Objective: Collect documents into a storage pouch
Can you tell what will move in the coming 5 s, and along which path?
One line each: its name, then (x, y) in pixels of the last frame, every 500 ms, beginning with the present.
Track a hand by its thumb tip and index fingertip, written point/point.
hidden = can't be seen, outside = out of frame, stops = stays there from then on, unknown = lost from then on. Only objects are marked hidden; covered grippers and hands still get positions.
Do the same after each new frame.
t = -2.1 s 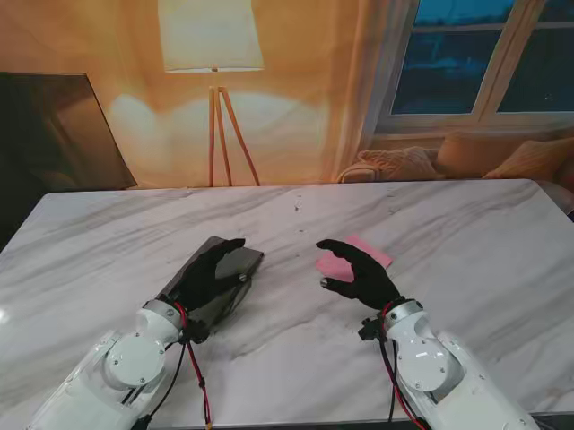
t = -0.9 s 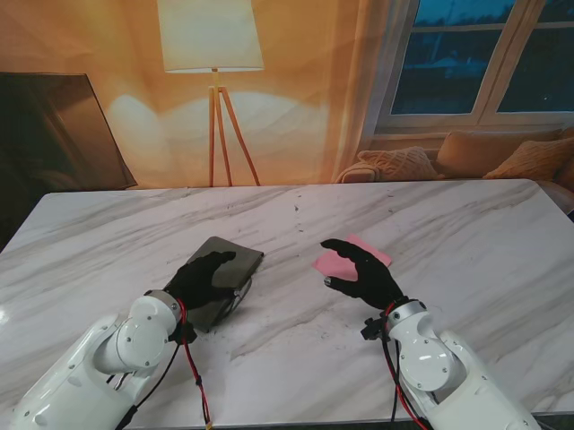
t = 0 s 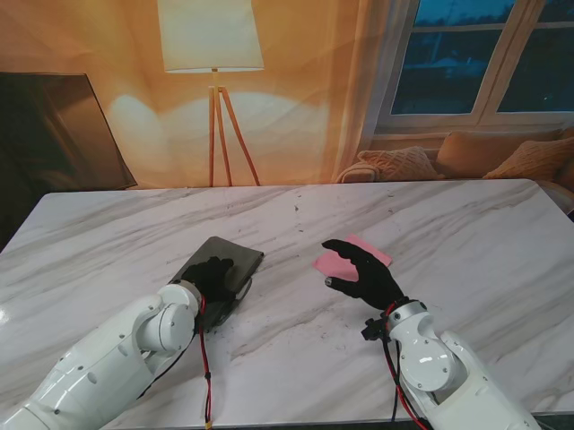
gray zippered pouch: (209, 280) (209, 280) (209, 280) (209, 280) (208, 280) (208, 279) (210, 277) (222, 274) (243, 278) (266, 285) (273, 288)
left robot hand: (234, 297)/(232, 262) (237, 296)/(236, 262) (239, 295)/(240, 263) (239, 294)/(239, 264) (236, 292)/(239, 267) (232, 292)/(236, 271) (229, 290)/(232, 274) (229, 283)/(234, 273) (244, 281)/(248, 274) (263, 280)/(266, 273) (263, 271)/(267, 258)
right robot hand: (326, 281)/(323, 244) (326, 281)/(323, 244) (326, 281)/(323, 244) (326, 281)/(323, 244) (326, 281)/(323, 244) (326, 280)/(322, 244) (325, 281)/(322, 245) (323, 283)/(318, 248) (319, 287)/(312, 254) (318, 291)/(309, 258) (318, 290)/(309, 268)

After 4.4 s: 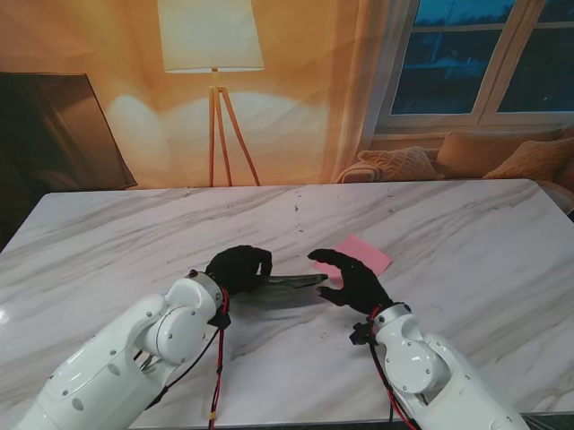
gray zippered pouch: (265, 285) (272, 288) (278, 291) (274, 290) (274, 289) (274, 288) (274, 288) (277, 286) (276, 284) (275, 280) (278, 276)
left robot hand: (263, 281)/(266, 275) (263, 272)/(267, 261) (263, 263)/(267, 246) (227, 252)/(230, 234) (191, 284)/(205, 262) (193, 313)/(207, 280) (212, 298)/(221, 264) (222, 283)/(238, 267) (226, 282)/(234, 265) (227, 277)/(232, 259) (232, 271)/(235, 254)
right robot hand: (318, 291)/(309, 256) (318, 290)/(309, 266) (318, 289)/(310, 276) (317, 288)/(310, 277) (317, 287)/(310, 276) (317, 286)/(310, 275) (317, 286)/(310, 274) (317, 285)/(311, 272) (312, 282)/(307, 268) (331, 263)/(324, 244) (322, 275)/(313, 256)

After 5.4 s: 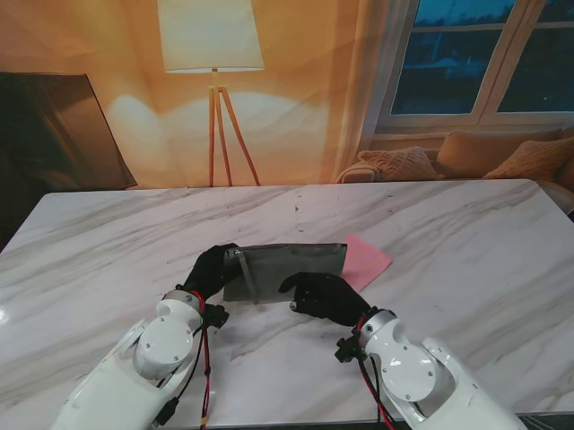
gray zippered pouch: (284, 272) (290, 272) (292, 272) (292, 272) (288, 277) (283, 283) (279, 286) (276, 287) (273, 286) (268, 285) (265, 284)
left robot hand: (241, 268)/(241, 252) (250, 269)/(247, 250) (253, 268)/(249, 249) (252, 269)/(249, 249) (252, 275)/(246, 256) (248, 283)/(242, 263) (244, 288)/(239, 268) (240, 289)/(234, 269) (236, 289)/(230, 268) (231, 286)/(225, 266) (229, 285)/(222, 264)
right robot hand: (292, 305)/(280, 290) (279, 311)/(268, 292) (273, 310)/(265, 291) (265, 317)/(259, 310) (274, 305)/(279, 297) (287, 274)/(296, 273) (302, 244)/(313, 250) (326, 227)/(337, 237) (354, 224)/(364, 233) (360, 227)/(367, 234) (360, 230)/(363, 224)

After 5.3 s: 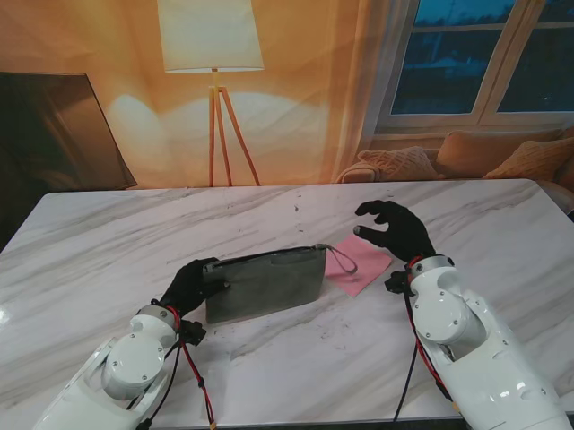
gray zippered pouch: (265, 284) (267, 285) (272, 285) (284, 285) (294, 286) (294, 287) stops
left robot hand: (229, 285)/(222, 264) (230, 285)/(224, 264) (234, 284)/(228, 264) (237, 280)/(236, 260) (231, 273)/(240, 256) (230, 266)/(244, 255) (236, 263)/(249, 254) (244, 264)/(255, 255) (247, 266)/(256, 256) (249, 268)/(257, 256) (249, 271)/(256, 257)
right robot hand: (355, 230)/(356, 212) (329, 257)/(326, 235) (315, 275)/(311, 252) (323, 272)/(322, 255) (329, 270)/(329, 253) (330, 273)/(330, 257) (329, 276)/(328, 259) (328, 277)/(327, 260) (326, 277)/(326, 260) stops

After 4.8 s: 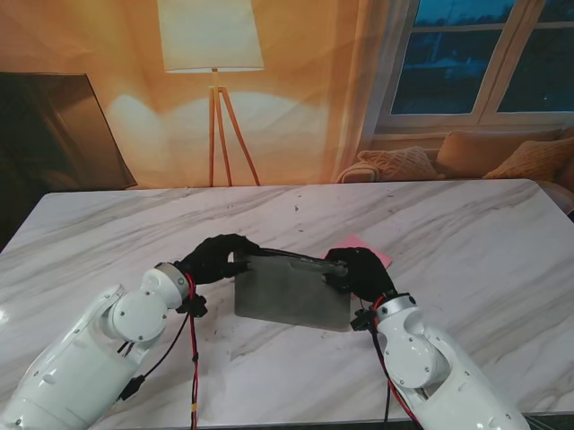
gray zippered pouch: (292, 289) (290, 290) (288, 292) (278, 282) (267, 273) (262, 270) (261, 271) (265, 272) stops
left robot hand: (250, 266)/(259, 254) (247, 279)/(251, 262) (236, 284)/(244, 267) (226, 270)/(233, 256) (217, 260)/(224, 248) (213, 257)/(220, 245) (211, 261)/(218, 249) (214, 262)/(222, 250) stops
right robot hand: (324, 278)/(324, 261) (321, 279)/(322, 262) (320, 279)/(321, 262) (317, 277)/(312, 259) (335, 255)/(331, 240) (358, 240)/(361, 231) (375, 250)/(382, 237) (381, 259)/(392, 246) (381, 263)/(389, 254) (378, 263)/(384, 258) (375, 260)/(381, 256)

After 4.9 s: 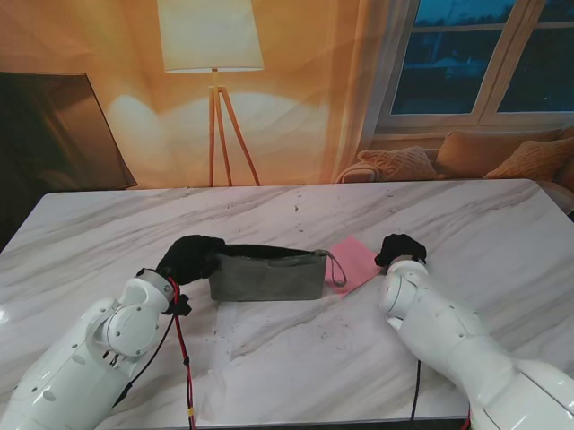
gray zippered pouch: (267, 273) (266, 273) (265, 273) (265, 273) (263, 272) (263, 272) (265, 271) (269, 270) (272, 269) (276, 269) (279, 269)
pink square sheet: (349, 264) (348, 262) (346, 260) (354, 254) (362, 245) (368, 231) (364, 218) (356, 205) (344, 203) (328, 207) (313, 211)
left robot hand: (219, 262)/(225, 250) (217, 263)/(224, 250) (216, 263)/(223, 251) (215, 263)/(222, 250) (214, 261)/(221, 249) (214, 260)/(221, 248) (218, 259)/(225, 247) (222, 259)/(229, 246) (227, 258)/(233, 245) (232, 258)/(238, 244) (237, 257)/(242, 243)
right robot hand: (376, 261)/(381, 257) (374, 255)/(378, 250) (372, 249)/(375, 243) (381, 238)/(381, 231) (389, 227)/(387, 220) (398, 216)/(395, 207) (397, 205)/(393, 195) (393, 192)/(388, 181) (381, 189)/(375, 178) (364, 191)/(358, 179) (348, 193)/(341, 181)

